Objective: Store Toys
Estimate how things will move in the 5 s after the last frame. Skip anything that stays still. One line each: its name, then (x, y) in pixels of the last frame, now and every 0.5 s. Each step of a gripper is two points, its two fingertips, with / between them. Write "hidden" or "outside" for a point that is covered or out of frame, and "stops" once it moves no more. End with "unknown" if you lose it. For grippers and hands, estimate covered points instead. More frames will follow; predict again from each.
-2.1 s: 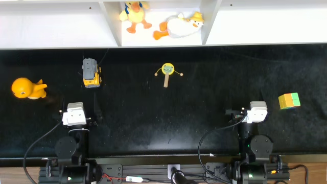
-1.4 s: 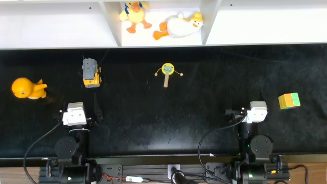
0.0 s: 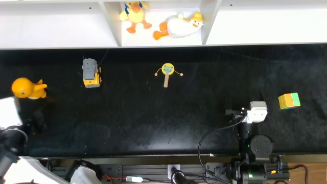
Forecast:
orange dinosaur toy: (29, 89) (29, 88) (27, 89) (26, 89) (20, 73) (26, 46) (27, 38) (25, 34) (27, 32) stops
robot's left gripper: (12, 115)/(41, 107) (7, 100)/(34, 95) (5, 94)/(32, 90) (24, 90)/(24, 90) (12, 75)/(14, 75) (23, 47)/(24, 47) (22, 42)/(24, 42) (20, 35)/(21, 35) (24, 32)/(25, 32) (24, 30)/(31, 29) (13, 32)/(41, 26)

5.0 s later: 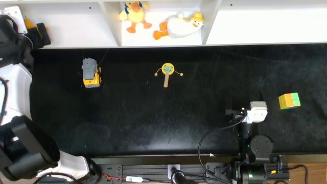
grey and yellow toy truck: (91, 73) (91, 73) (91, 73) (92, 73) (93, 72) (92, 78) (92, 62) (92, 50) (92, 39) (91, 29) (91, 29)
robot's left gripper: (13, 32)/(41, 26) (16, 43)/(44, 36) (59, 79)/(84, 72) (80, 74)/(101, 69) (86, 74)/(98, 71) (85, 80)/(96, 77) (84, 63)/(96, 61) (84, 32)/(96, 30) (77, 36)/(102, 33) (66, 75)/(93, 72) (71, 95)/(100, 95)

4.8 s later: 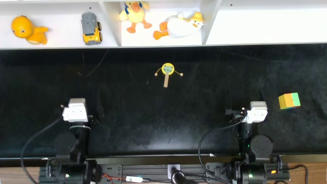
yellow rattle drum: (168, 73) (168, 73) (168, 73) (168, 73) (168, 73) (168, 73) (168, 73) (168, 73) (171, 73) (196, 81) hidden
robot's left gripper: (69, 92)/(98, 92) (77, 94)/(105, 96) stops
robot's right gripper: (230, 92)/(260, 92) (230, 92)/(260, 92) (230, 92)/(260, 92) (227, 93)/(255, 92) (185, 91)/(211, 90) (160, 90)/(184, 91) (157, 82)/(178, 84) (159, 85)/(179, 86) (168, 83)/(172, 84) (183, 95)/(185, 95) (230, 79)/(233, 79)

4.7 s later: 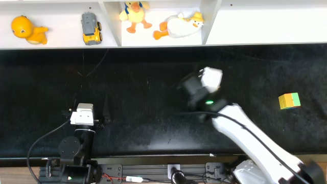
yellow rattle drum: (213, 86) hidden hidden hidden (225, 18) stops
multicoloured puzzle cube: (289, 101) (289, 101) (289, 101) (289, 101) (289, 101) (289, 101) (289, 101) (289, 101) (288, 100) (287, 92) (285, 72)
robot's right gripper: (204, 95)/(206, 96) (234, 62)/(237, 61) (227, 38)/(229, 37) (223, 38)/(231, 37) (226, 94)/(254, 89) (224, 95)/(252, 91) (270, 105)/(299, 112) (282, 107)/(309, 109) (283, 103)/(300, 105) (279, 97)/(293, 99) (282, 72)/(297, 74)

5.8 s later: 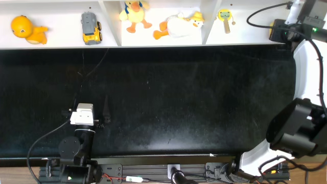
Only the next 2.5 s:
robot's right gripper: (274, 30)/(290, 32) (265, 44)/(293, 46) (235, 87)/(263, 86) (226, 94)/(255, 91) (231, 92)/(260, 91) (231, 92)/(260, 91)

